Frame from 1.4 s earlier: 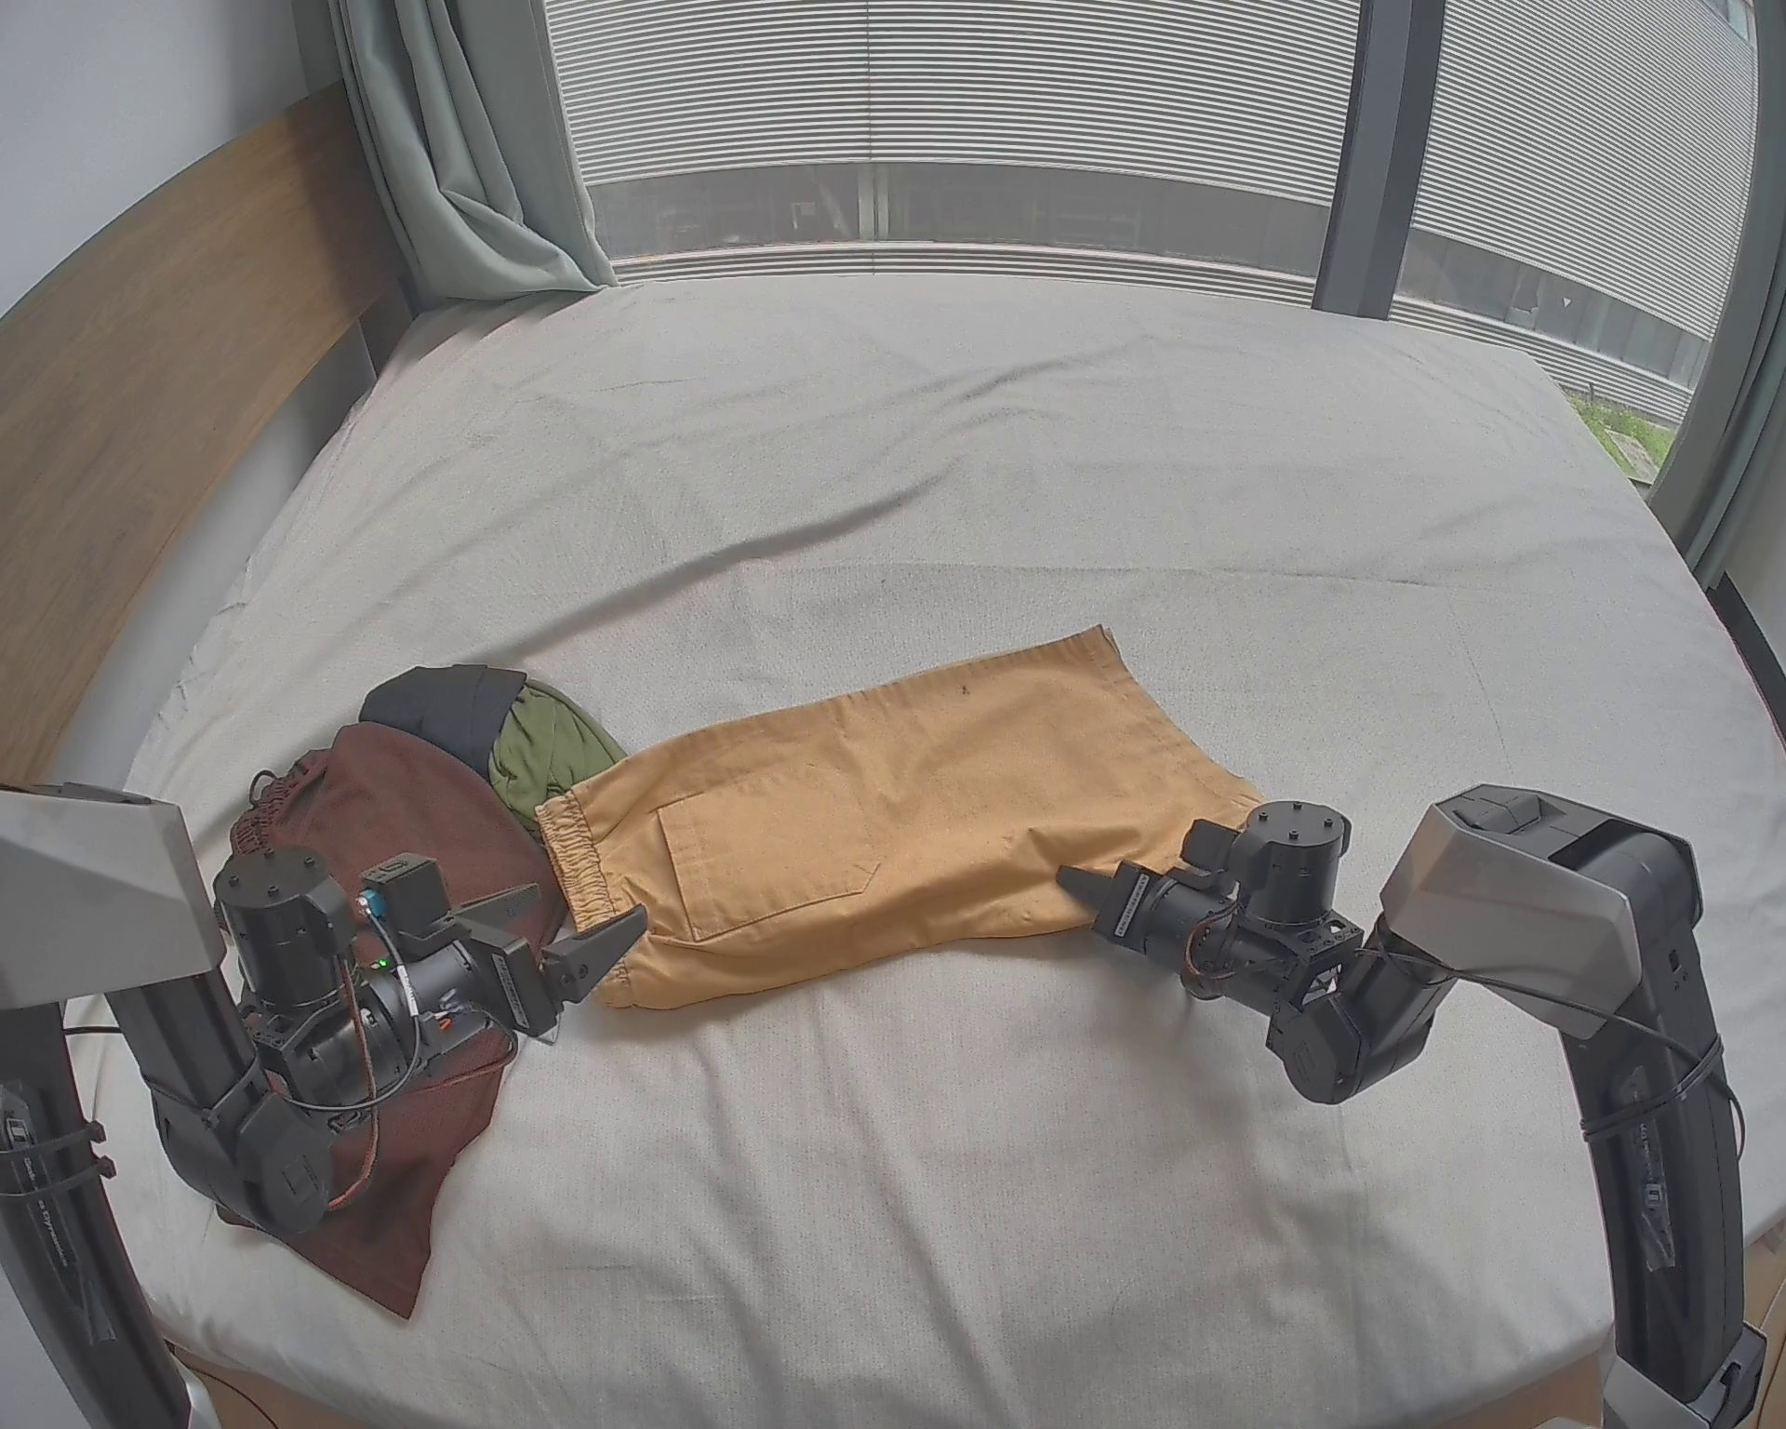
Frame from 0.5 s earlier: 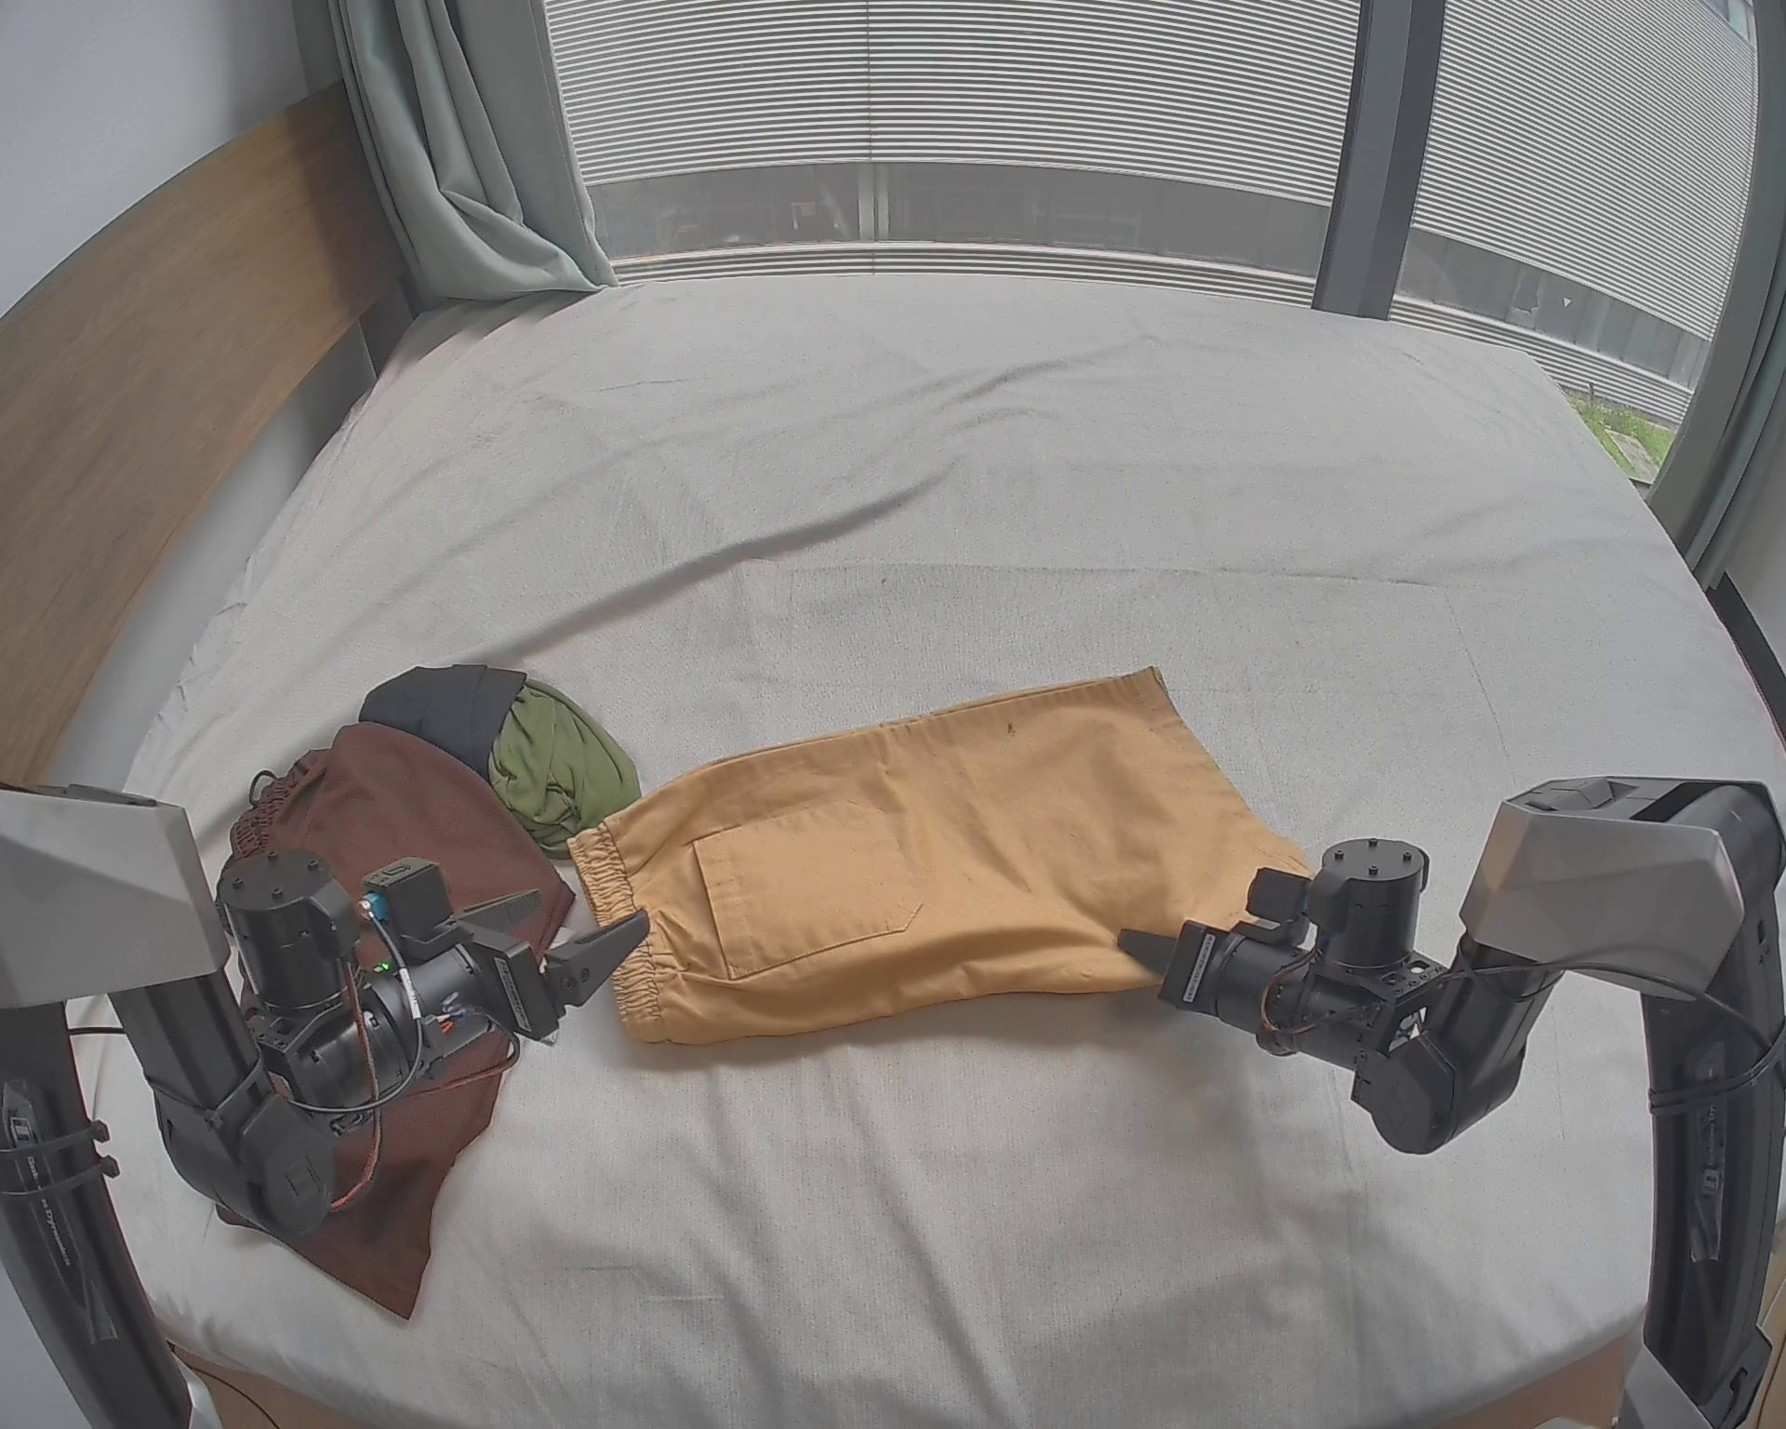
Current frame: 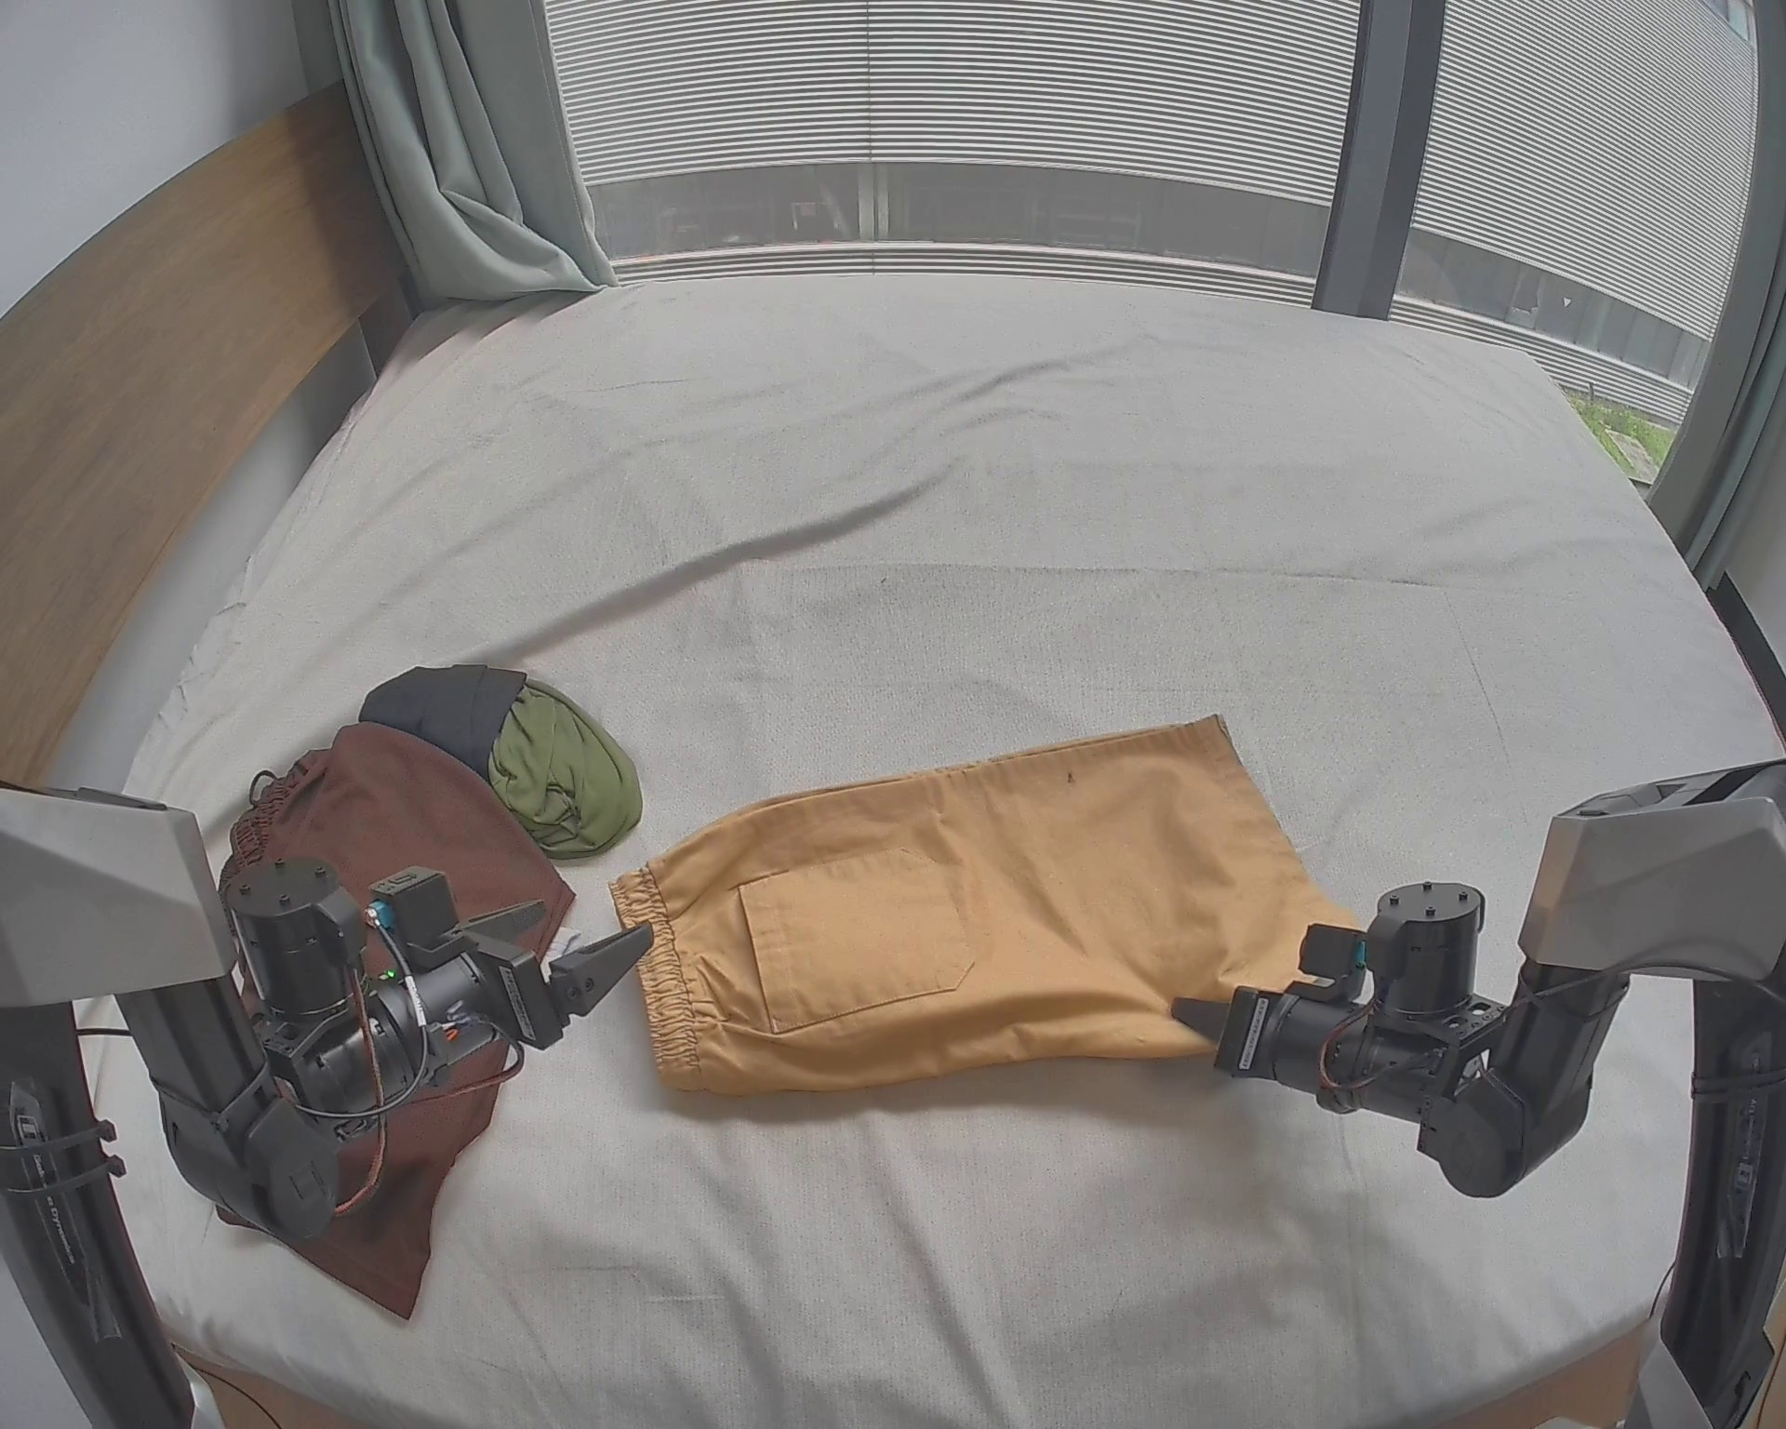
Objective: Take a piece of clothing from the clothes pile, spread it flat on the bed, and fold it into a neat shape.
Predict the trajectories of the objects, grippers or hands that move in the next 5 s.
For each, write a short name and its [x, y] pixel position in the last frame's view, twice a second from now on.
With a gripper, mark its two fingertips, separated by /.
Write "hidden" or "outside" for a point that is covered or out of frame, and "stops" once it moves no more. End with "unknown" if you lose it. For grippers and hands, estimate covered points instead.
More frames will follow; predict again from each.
tan shorts: [996, 918] [1012, 944] [1028, 970] [1041, 991] [1041, 991] [1041, 991] [1041, 991] [1041, 991] [1041, 991] [1041, 991] [1026, 998]
robot's left gripper: [547, 911]/[649, 935] [552, 917]/[653, 942] [565, 922]/[664, 949] [567, 921]/[665, 948] [567, 921]/[665, 948] [582, 941]/[675, 969] [606, 974]/[691, 980] [655, 1051]/[739, 1053] [709, 1087]/[797, 1085] [739, 1053]/[814, 1014] [765, 1039]/[774, 1035]
robot's right gripper: [1178, 999]/[1183, 1000] [1219, 1084]/[1225, 1084] [1197, 1125]/[1246, 1123] [1164, 1228]/[1255, 1198] [1159, 1154]/[1233, 1112] [1159, 992]/[1214, 963] [1172, 974]/[1226, 950] [1172, 977]/[1226, 952] stops

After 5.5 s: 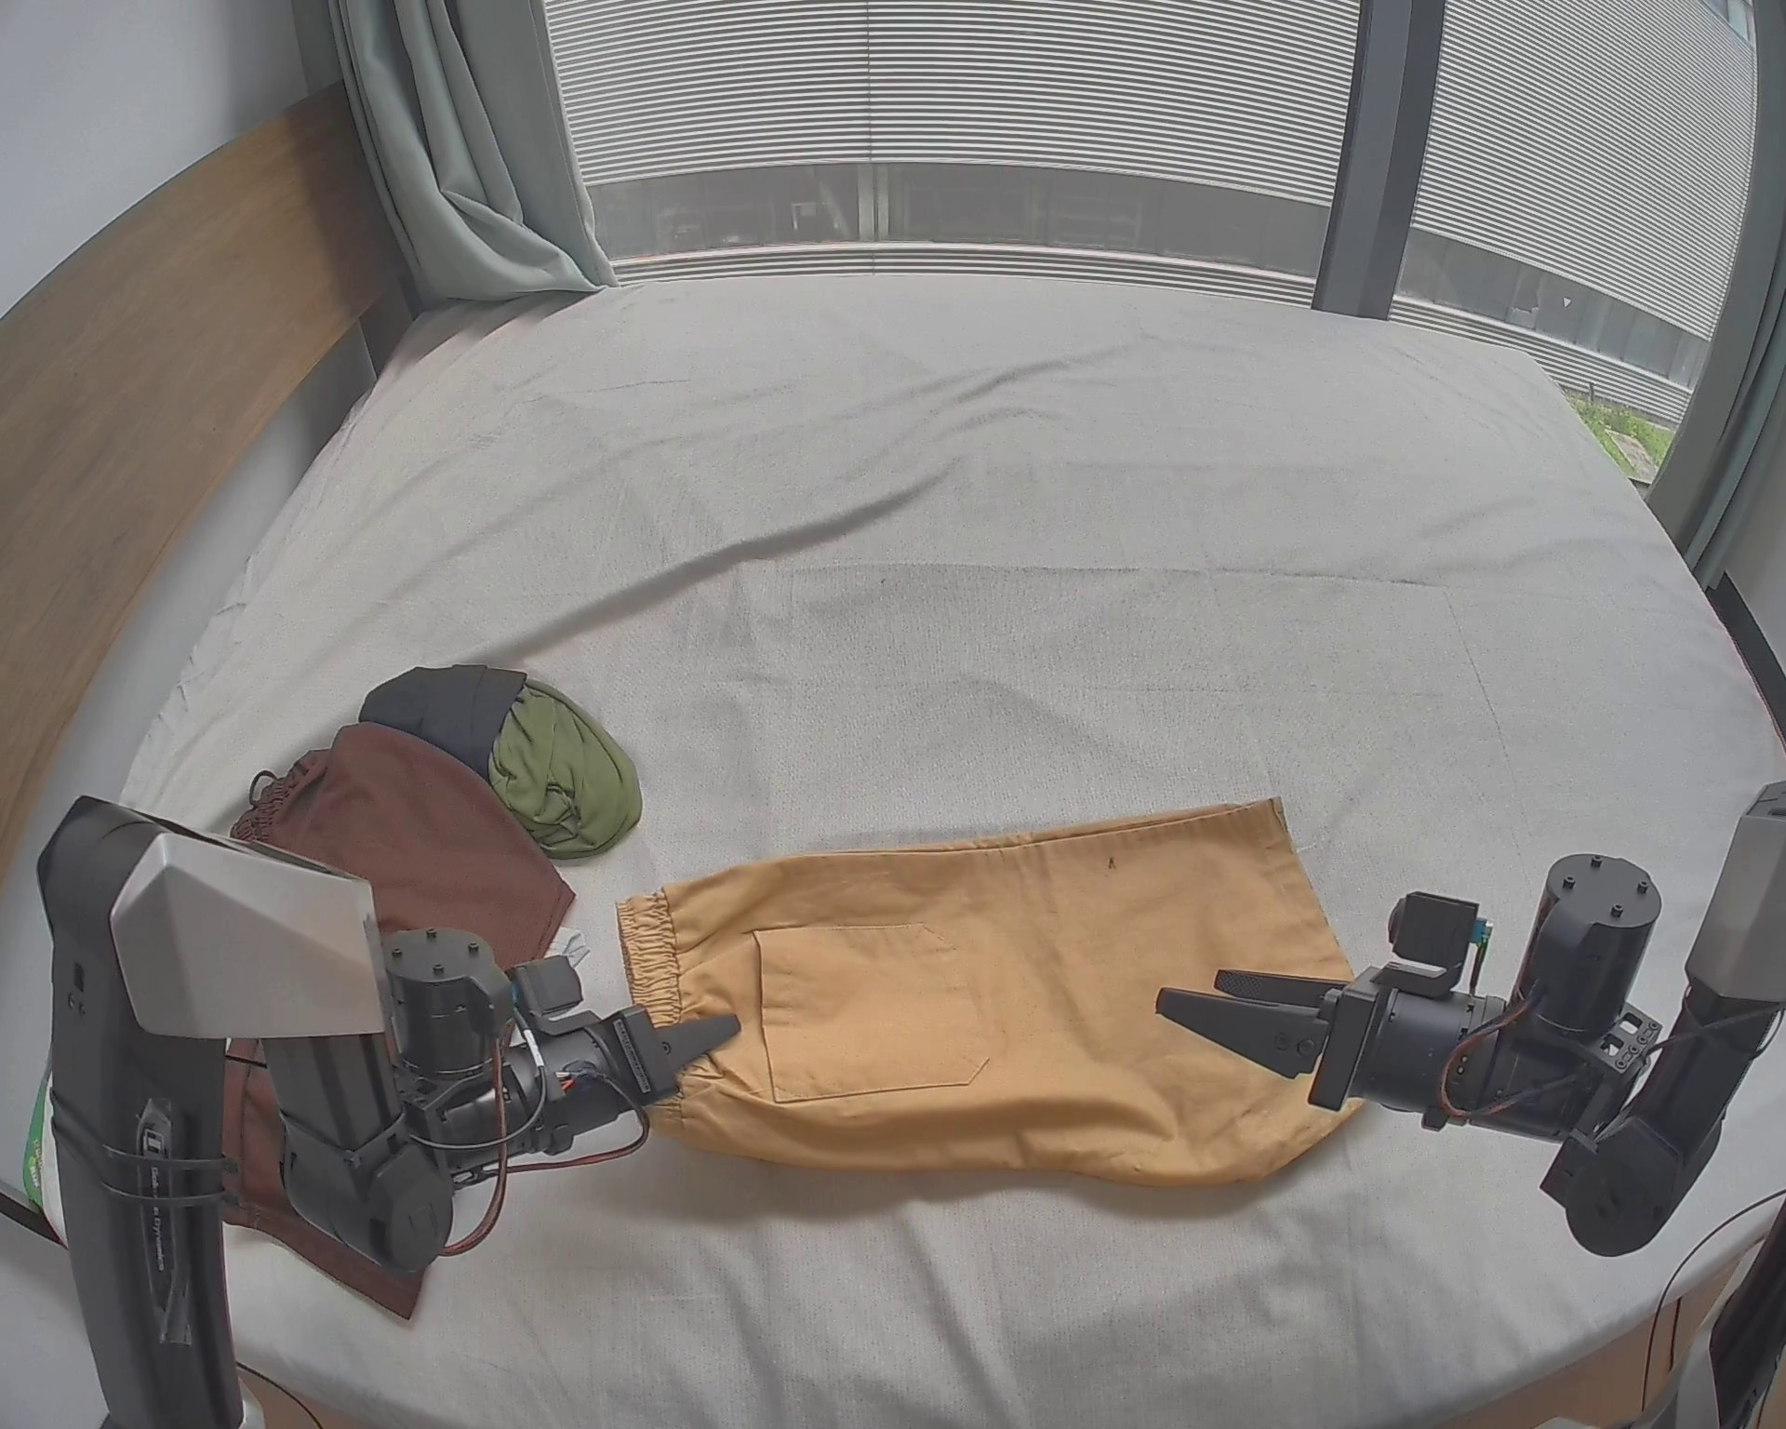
tan shorts: [1007, 1008] [964, 1016] [929, 1019] [885, 1024] [857, 1028] [867, 1025] [889, 1023] [913, 1021] [939, 1020] [964, 1020] [987, 1023]
robot's left gripper: [725, 1029]/[734, 1026] [676, 1015]/[684, 1011] [641, 1004]/[648, 1000] [581, 1002]/[588, 999] [547, 1006]/[554, 1002] [588, 987]/[594, 985] [659, 974]/[667, 972] [716, 956]/[724, 954] [763, 954]/[772, 952] [825, 942]/[834, 940] [890, 957]/[900, 955]

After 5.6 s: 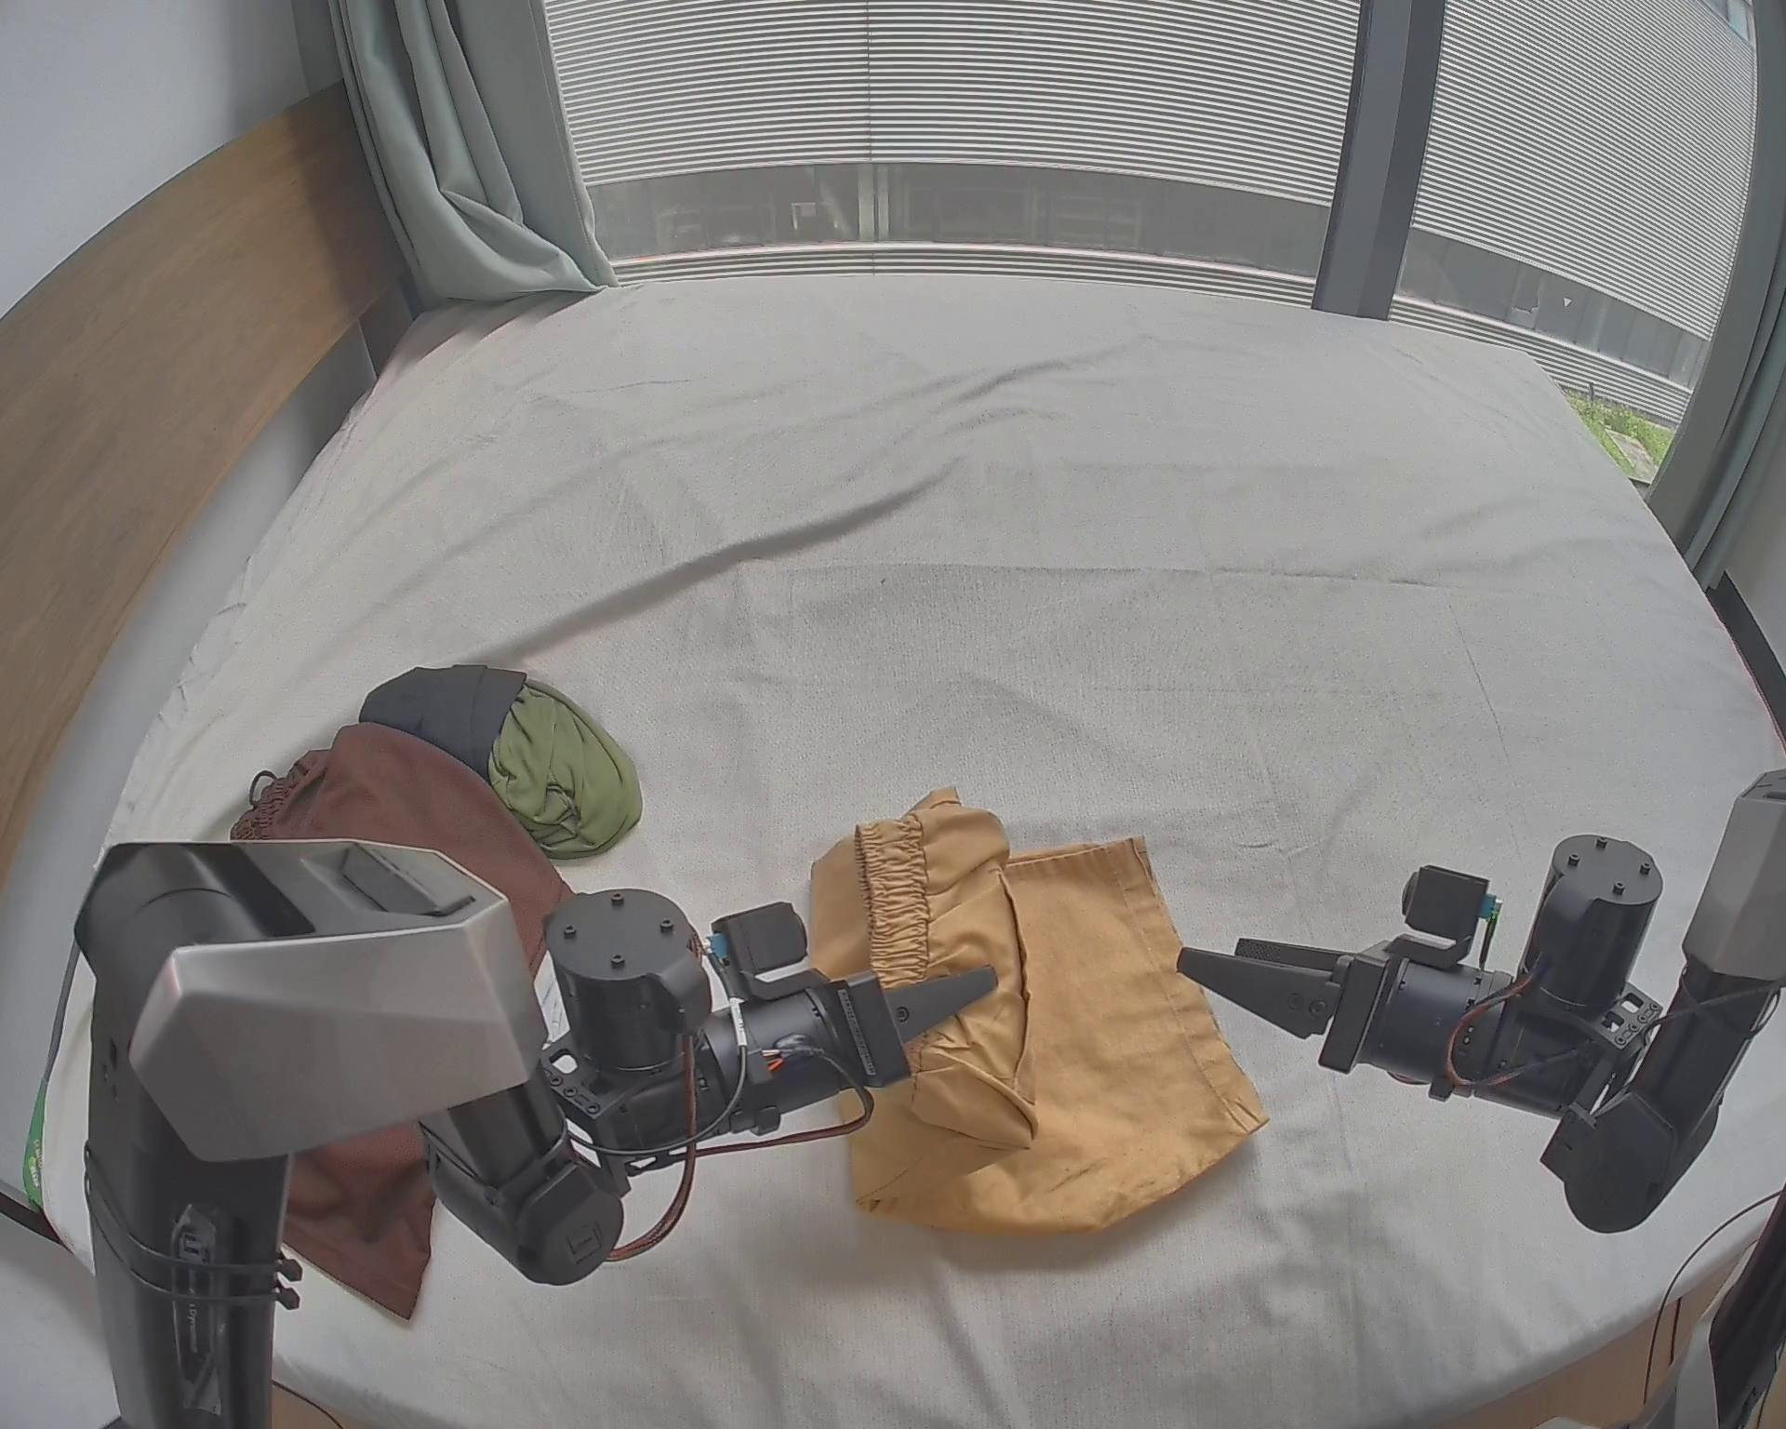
robot's left gripper: [979, 982]/[990, 980] [1014, 1006]/[1032, 1003] [977, 1002]/[1066, 986] [818, 968]/[911, 961] [649, 1002]/[727, 1013] [569, 987]/[649, 1027] [560, 1008]/[641, 1050] [564, 1030]/[649, 1091] [568, 1041]/[652, 1101] stops
robot's right gripper: [1185, 955]/[1241, 942] [1189, 944]/[1245, 933] [1194, 940]/[1250, 930] [1192, 946]/[1248, 935] [1187, 960]/[1244, 947] [1180, 974]/[1239, 961] [1177, 1012]/[1242, 991] [1195, 1056]/[1264, 1025] [1198, 1085]/[1269, 1060] [1182, 1101]/[1252, 1091] [1144, 1087]/[1209, 1099]

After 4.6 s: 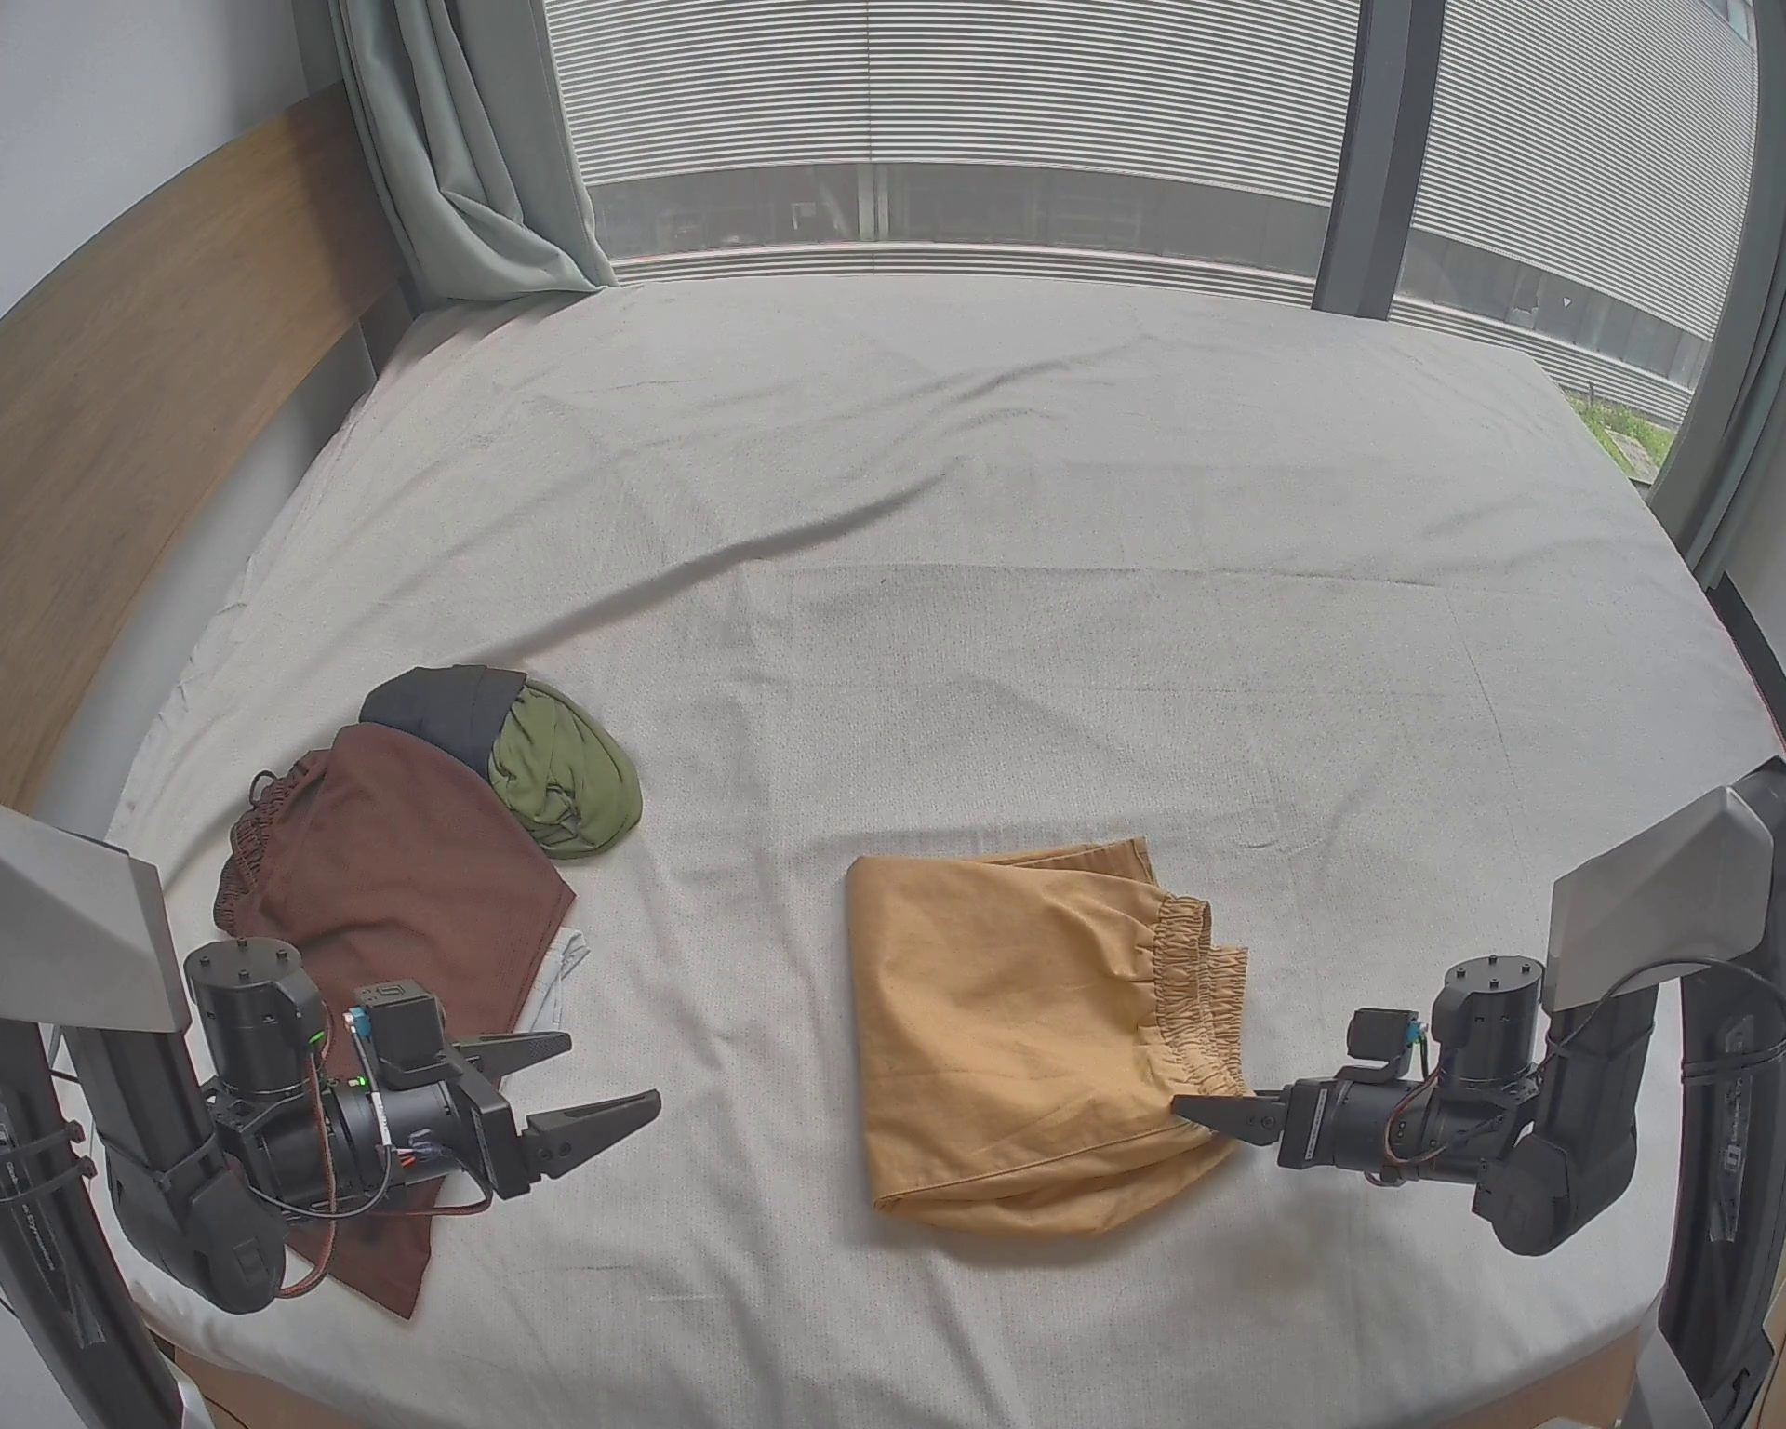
tan shorts: [1038, 1038] [1038, 1038] [1037, 1037] [1036, 1036] [1031, 1030] [1024, 1021] [1023, 982] [1005, 906] [986, 820] [984, 776] [973, 742]
robot's right gripper: [1178, 1099]/[1246, 1094] [1136, 1087]/[1200, 1099] [1115, 1087]/[1180, 1096] [1138, 1100]/[1150, 1101] [1125, 1106]/[1137, 1107] [1099, 1049]/[1111, 1048] [1098, 959]/[1108, 958] [1072, 856]/[1080, 857] [1059, 732]/[1066, 736] [1049, 697]/[1056, 703] [1038, 670]/[1044, 676]

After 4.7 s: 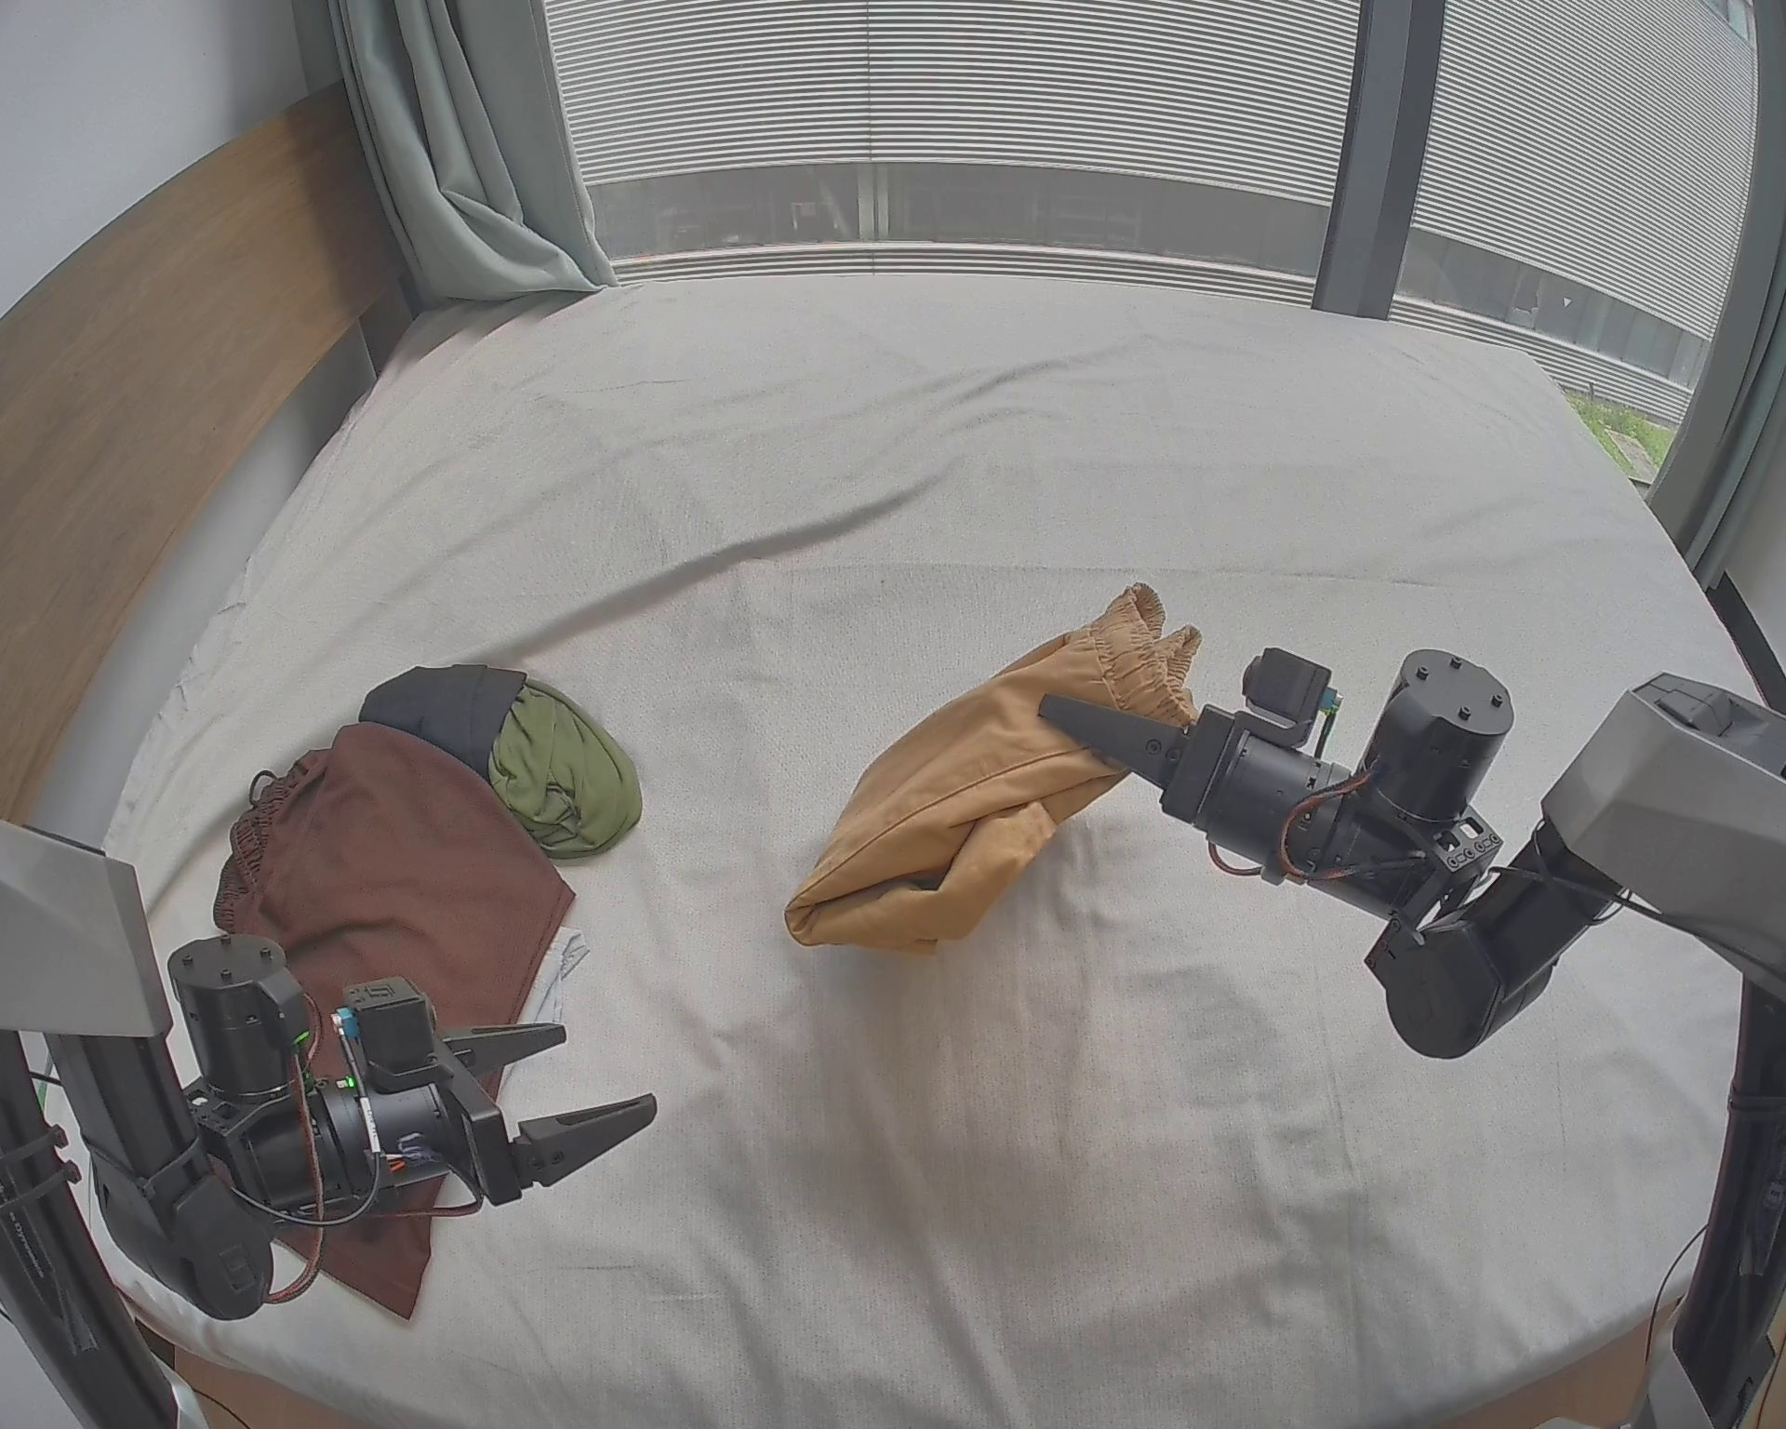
tan shorts: [985, 779] [966, 717] [963, 745] [965, 659] [968, 671] [979, 765] [993, 799] stops
robot's right gripper: [1048, 698]/[1055, 704] [1033, 631]/[1039, 638] [1023, 669]/[1029, 675] [1026, 576]/[1031, 584] [1025, 592]/[1031, 599] [1046, 768]/[1052, 773] [1063, 840]/[1069, 844] [1051, 891]/[1093, 911] [1051, 991]/[1103, 991] [1030, 802]/[1072, 815] [1043, 788]/[1085, 808]

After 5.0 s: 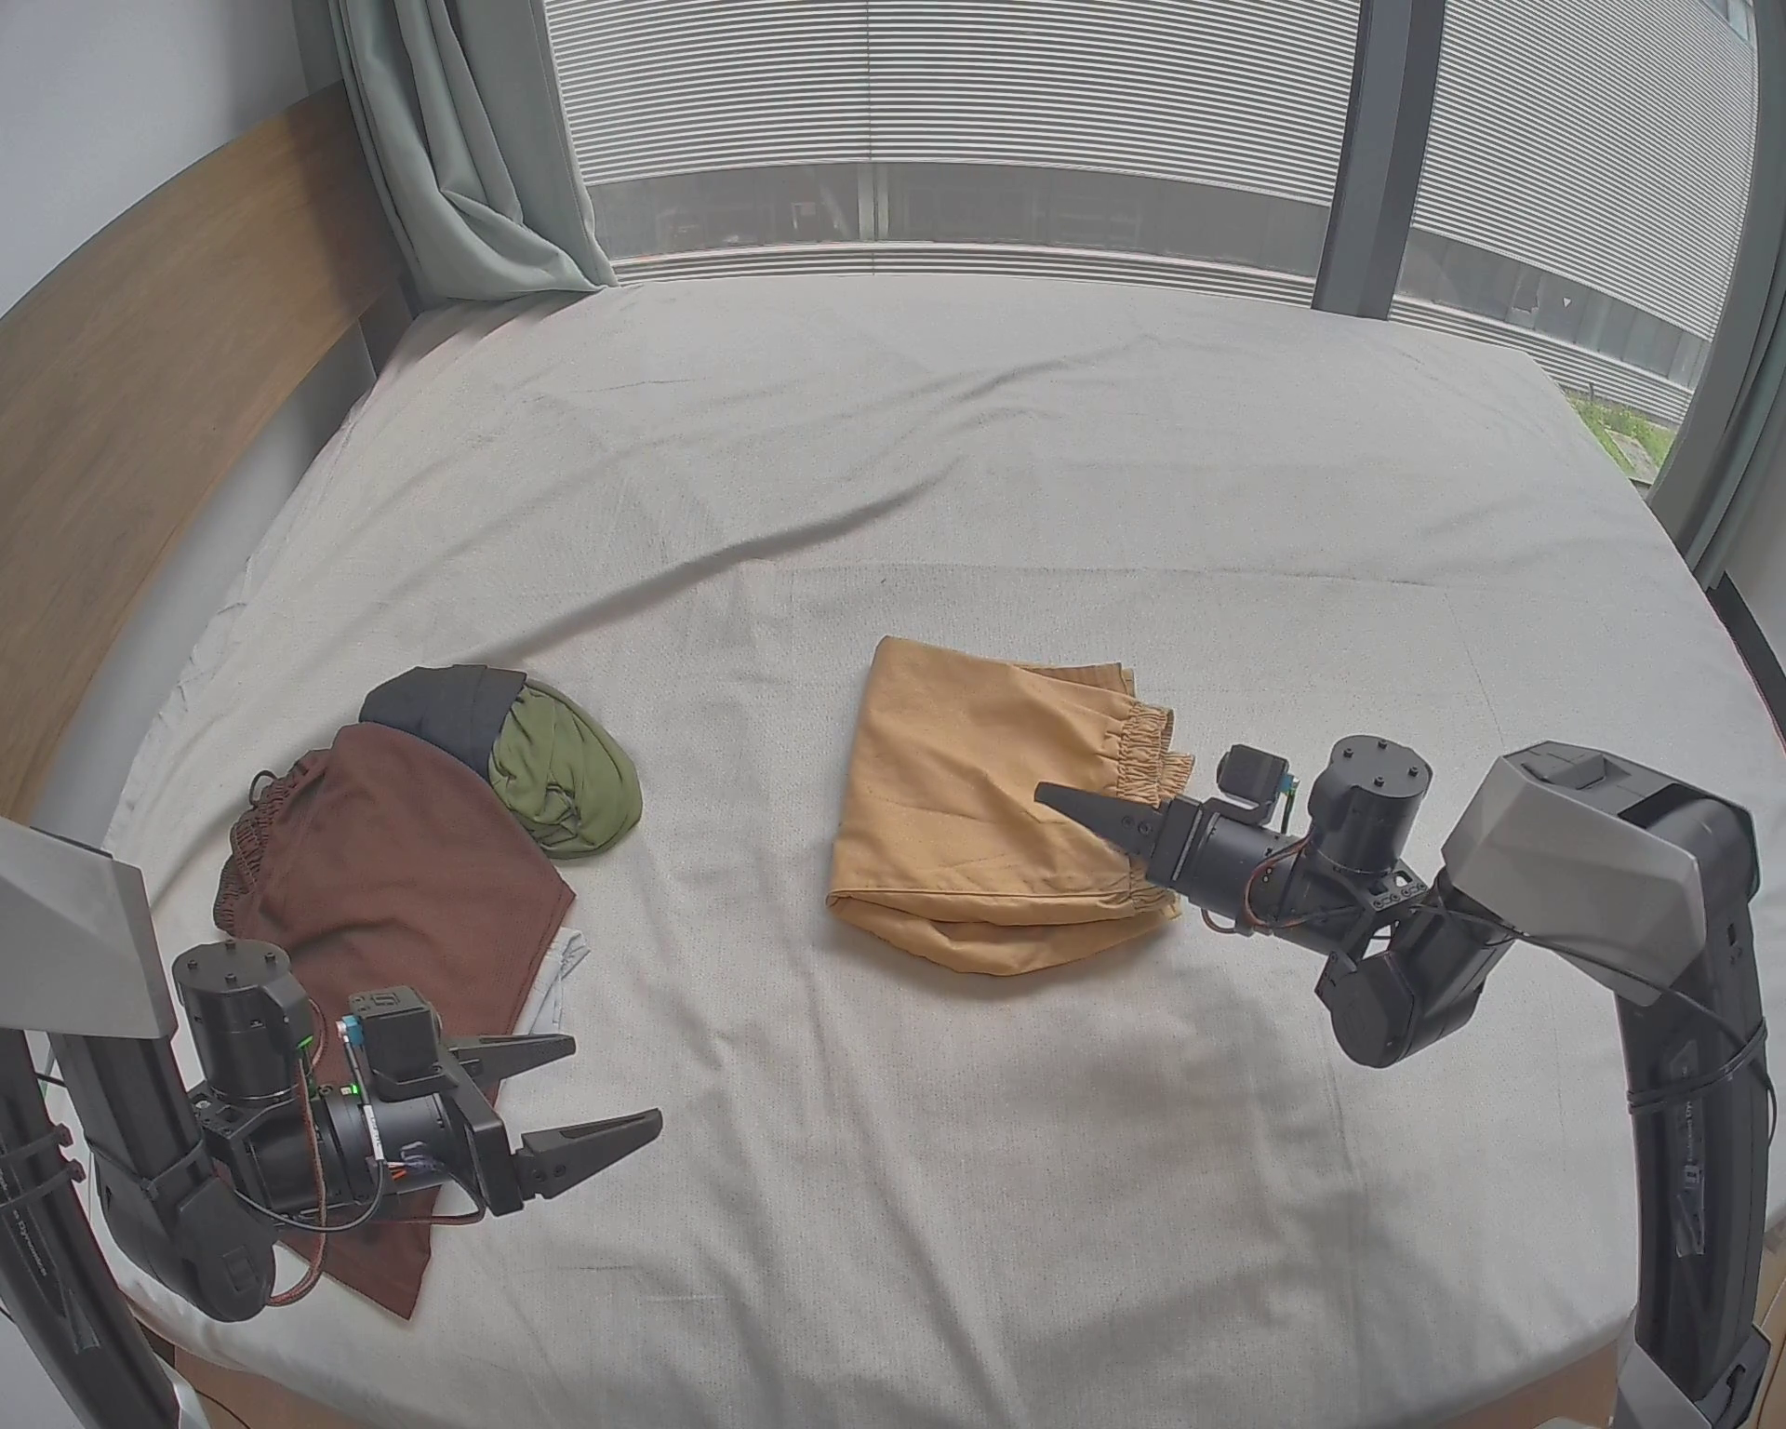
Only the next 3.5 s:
robot's left gripper: [574, 1048]/[656, 1124] [576, 1050]/[657, 1126] [598, 1050]/[674, 1149] [639, 1045]/[713, 1224] [529, 944]/[637, 1173] [334, 956]/[440, 1186] [168, 1067]/[279, 1293] [158, 1197]/[292, 1388]
robot's right gripper: [1043, 788]/[1085, 808] [1055, 819]/[1097, 837] [1181, 709]/[1224, 716] [1460, 709]/[1518, 666] [1592, 883]/[1642, 771] [1721, 1122]/[1728, 968] [1711, 1263]/[1770, 1086] [1676, 1197]/[1772, 1123]

